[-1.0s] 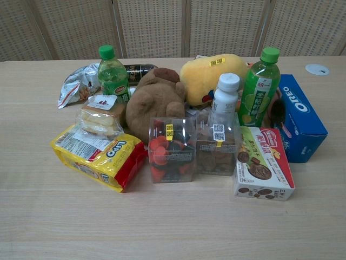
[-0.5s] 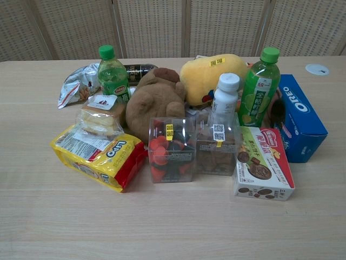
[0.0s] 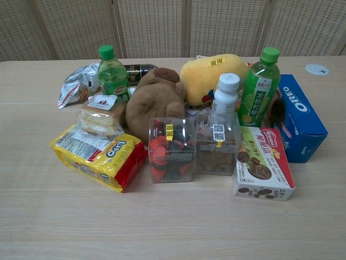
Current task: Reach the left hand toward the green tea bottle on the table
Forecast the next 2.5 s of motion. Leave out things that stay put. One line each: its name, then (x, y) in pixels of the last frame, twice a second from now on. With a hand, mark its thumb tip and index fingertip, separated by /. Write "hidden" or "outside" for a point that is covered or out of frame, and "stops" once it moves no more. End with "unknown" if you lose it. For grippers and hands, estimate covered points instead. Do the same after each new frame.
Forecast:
green tea bottle with red logo: (115, 84) (115, 84) (115, 84) (116, 83) (117, 75) (111, 63)
five-fingered robot hand: outside (35, 78)/(42, 37) (76, 86)/(77, 49) (113, 89)/(109, 59) (124, 75)/(119, 57) (118, 56)/(109, 40)

